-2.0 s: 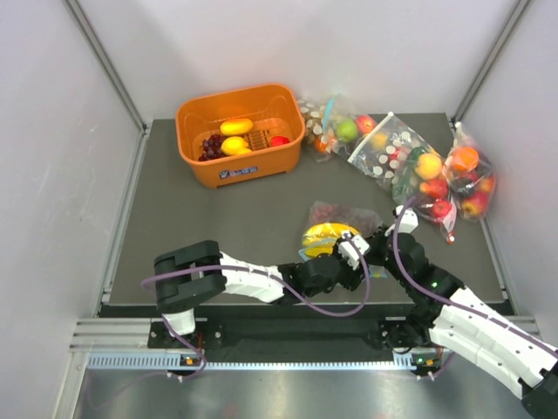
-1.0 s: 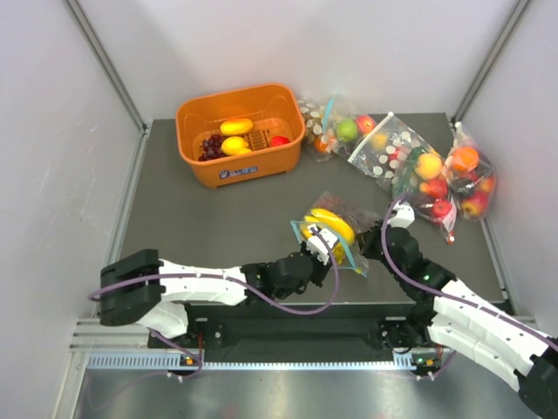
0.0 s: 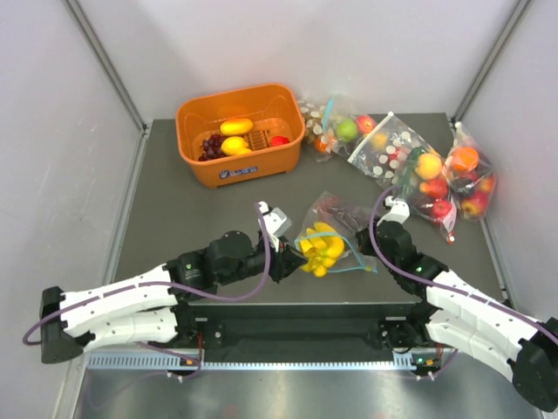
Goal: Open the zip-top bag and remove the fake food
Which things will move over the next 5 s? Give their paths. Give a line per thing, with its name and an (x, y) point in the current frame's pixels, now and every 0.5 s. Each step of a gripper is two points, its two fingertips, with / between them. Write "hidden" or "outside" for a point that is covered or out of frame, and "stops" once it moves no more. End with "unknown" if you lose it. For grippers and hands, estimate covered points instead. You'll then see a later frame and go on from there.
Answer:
clear zip-top bag with blue seal: (338, 235) (342, 233) (336, 233) (331, 233) (329, 232) (326, 232) (323, 232) (314, 224) (310, 225) (311, 226) (313, 229)
yellow banana bunch: (320, 249) (307, 239) (301, 211) (289, 179) (252, 123) (222, 139) (222, 151) stops
dark purple grape bunch: (348, 218) (347, 217) (345, 217) (343, 217) (340, 217) (335, 218) (332, 218) (325, 218) stops
small pinkish-red grape bunch: (330, 208) (330, 208) (330, 208) (329, 208) (328, 208) (326, 209) (325, 210) (321, 209) (319, 209) stops
robot's left gripper: (304, 256)/(307, 259) (292, 218)/(294, 220) (283, 176)/(285, 177) (270, 145)/(271, 146) (230, 90)/(231, 90) (195, 84)/(220, 82) (211, 96)/(241, 97) (273, 188)/(294, 210) (287, 232)/(298, 246) (291, 232)/(300, 242) (297, 230)/(305, 238)
robot's right gripper: (358, 233)/(358, 233) (357, 230)/(357, 230) (355, 230)/(355, 230) (352, 230)/(352, 230) (351, 230)/(351, 230) (349, 230)/(349, 230) (345, 231)/(345, 231) (330, 220)/(330, 220) (324, 222)/(324, 222) (325, 221)/(325, 221) (321, 225)/(323, 225)

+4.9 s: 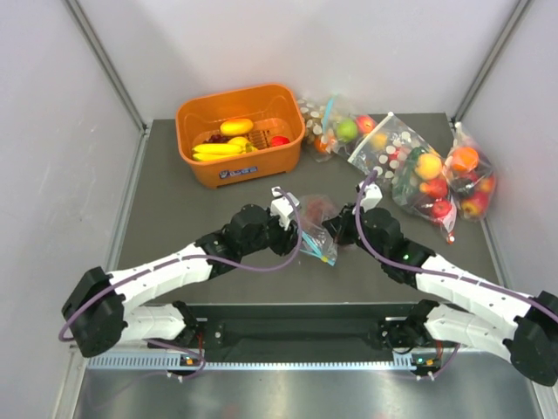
clear zip-top bag with blue seal: (313, 228) (312, 231) (314, 233) (317, 234) (319, 234) (320, 233) (318, 236) (317, 238) (314, 240) (304, 244) (289, 245)
dark purple grape bunch: (322, 220) (321, 223) (322, 223) (324, 224) (325, 226) (325, 227) (319, 230) (313, 233) (306, 235) (287, 237) (268, 238)
small pinkish-red grape bunch: (316, 210) (316, 212) (318, 212) (319, 213) (321, 214) (323, 215) (321, 218) (318, 222) (316, 224) (306, 233) (292, 238)
robot's left gripper: (294, 230)/(302, 238) (297, 235)/(305, 242) (301, 237)/(308, 244) (309, 239)/(319, 251) (316, 227)/(328, 238) (317, 230)/(329, 241) (320, 235)/(321, 235) (310, 236)/(310, 236) (302, 237)/(303, 238) (294, 237)/(294, 237) (285, 239)/(286, 239)
robot's right gripper: (323, 222)/(323, 222) (327, 219)/(352, 219) (338, 231)/(356, 233) (345, 235)/(345, 235) (346, 237)/(347, 237) (346, 237)/(346, 237) (348, 240)/(349, 240) (350, 238)/(350, 238) (349, 237)/(350, 237) (349, 237)/(349, 237) (331, 244)/(351, 240)

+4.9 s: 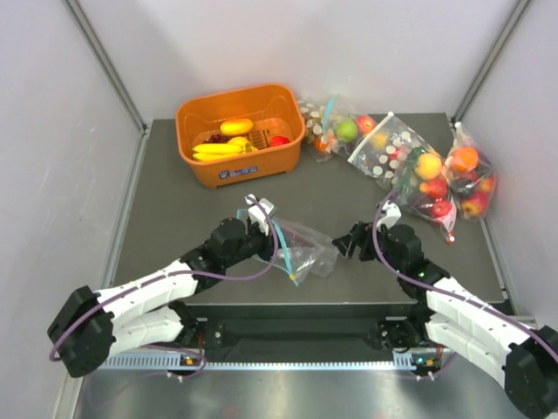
clear zip-top bag with blue seal: (289, 245) (290, 243) (293, 241) (303, 240) (311, 237) (316, 235) (318, 237) (316, 241) (315, 244) stops
dark purple grape bunch: (268, 238) (270, 235) (273, 233) (283, 235) (289, 236) (291, 232) (292, 214) (291, 184) (246, 132) (227, 132) hidden
small pinkish-red grape bunch: (292, 238) (292, 237) (294, 236) (303, 235) (307, 237) (306, 239) (304, 240) (304, 241) (305, 238) stops
robot's left gripper: (286, 238)/(287, 238) (289, 232)/(289, 233) (290, 236)/(290, 236) (282, 228)/(283, 229) (280, 220)/(281, 220) (278, 224)/(278, 224) (287, 201)/(288, 201) (282, 165)/(283, 166) (238, 107)/(238, 107) (203, 95)/(227, 93) (205, 102)/(235, 100)
robot's right gripper: (334, 240)/(353, 239) (325, 259)/(342, 248) (317, 262)/(327, 254) (332, 244)/(332, 244) (345, 240)/(345, 240) (350, 237)/(350, 237) stops

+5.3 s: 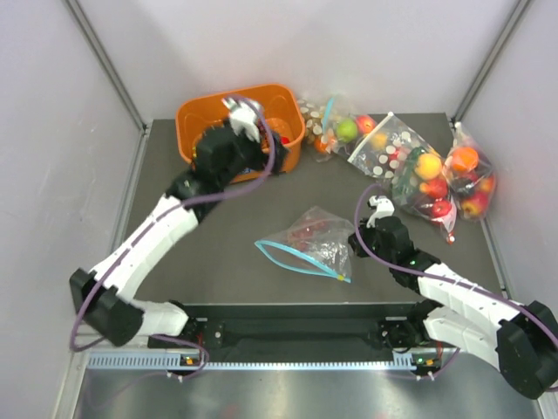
clear zip-top bag with blue seal: (312, 246) (313, 245) (314, 245) (315, 242) (313, 240) (315, 240) (315, 240) (313, 237) stops
robot's left gripper: (255, 138)/(285, 148) (289, 222)/(304, 249) (295, 256)/(305, 277) (294, 252)/(308, 270) (287, 239)/(305, 257) (291, 239)/(305, 257) (287, 241)/(303, 258) (290, 232)/(308, 248) (290, 218)/(311, 233) (298, 226)/(302, 228) (300, 227)/(300, 228)

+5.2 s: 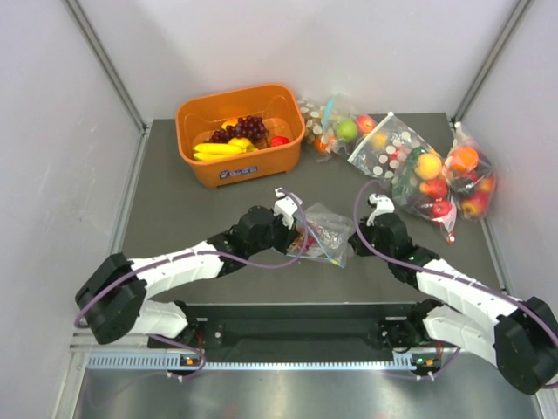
clear zip-top bag with blue seal: (316, 235) (316, 235) (318, 236) (315, 234) (311, 232) (310, 229) (312, 229) (313, 232) (309, 236) (303, 239) (303, 241)
small pinkish-red grape bunch: (303, 239) (300, 242) (296, 247) (287, 221) (278, 195) (254, 154) (229, 131) (227, 138) stops
robot's left gripper: (300, 233)/(300, 233) (294, 233)/(295, 234) (290, 241)/(290, 241) (289, 235)/(289, 235) (284, 219)/(284, 219) (239, 146)/(239, 146) (216, 110)/(216, 110) (197, 121)/(226, 116) (199, 141)/(228, 134) (203, 168)/(234, 164) (195, 182)/(227, 180)
robot's right gripper: (350, 239)/(350, 239) (348, 239)/(348, 239) (350, 239)/(350, 239) (348, 237)/(348, 237) (347, 236)/(347, 236) (349, 232)/(349, 232) (350, 236)/(350, 236) (351, 236)/(351, 236) (344, 238)/(364, 237) (360, 222)/(391, 220) (379, 212)/(412, 212)

